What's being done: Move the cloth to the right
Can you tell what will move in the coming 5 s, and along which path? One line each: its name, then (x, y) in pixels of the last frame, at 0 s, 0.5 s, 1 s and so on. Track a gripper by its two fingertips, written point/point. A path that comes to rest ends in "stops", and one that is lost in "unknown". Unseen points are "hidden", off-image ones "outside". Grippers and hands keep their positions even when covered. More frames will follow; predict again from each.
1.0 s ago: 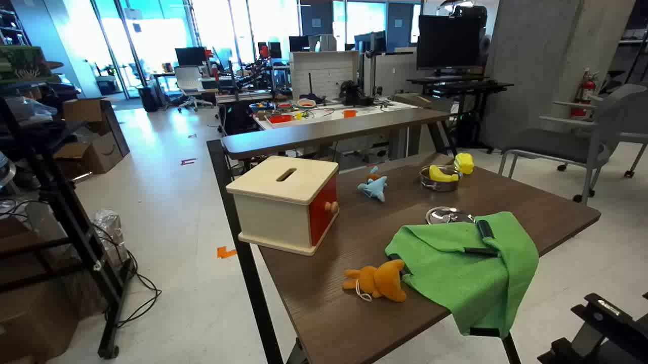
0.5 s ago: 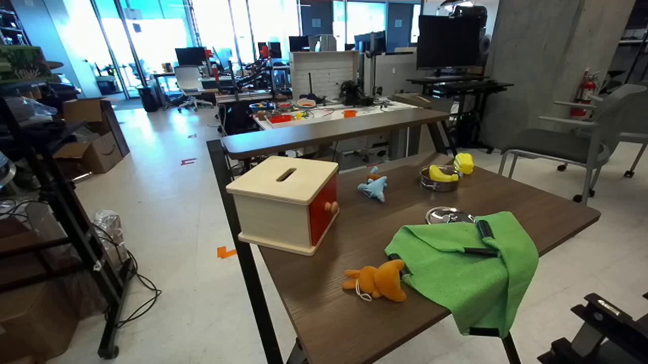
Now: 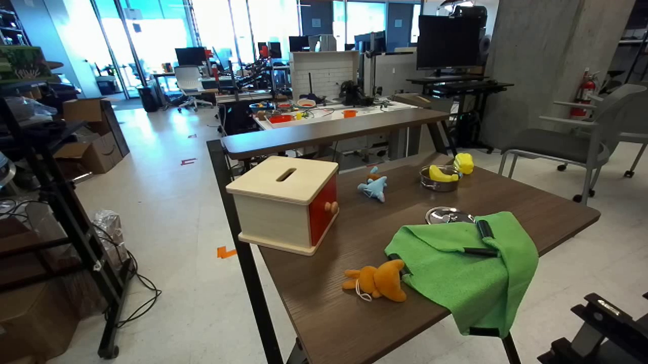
green cloth: (471, 265) (471, 265) (471, 265) (471, 265) (472, 264) (478, 259) (484, 255) (499, 246) (521, 235) (526, 227) (525, 222)
shiny metal lid: (450, 218) (450, 218) (450, 218) (450, 218) (450, 218) (454, 215) (457, 212) (471, 207) (492, 201) (504, 196) (508, 192)
black robot gripper: outside outside outside outside (488, 227)/(516, 210) (486, 234)/(515, 218) (484, 240)/(514, 226) (496, 236)/(528, 226) (517, 226)/(552, 219) (518, 219)/(559, 213) (513, 212)/(555, 207)

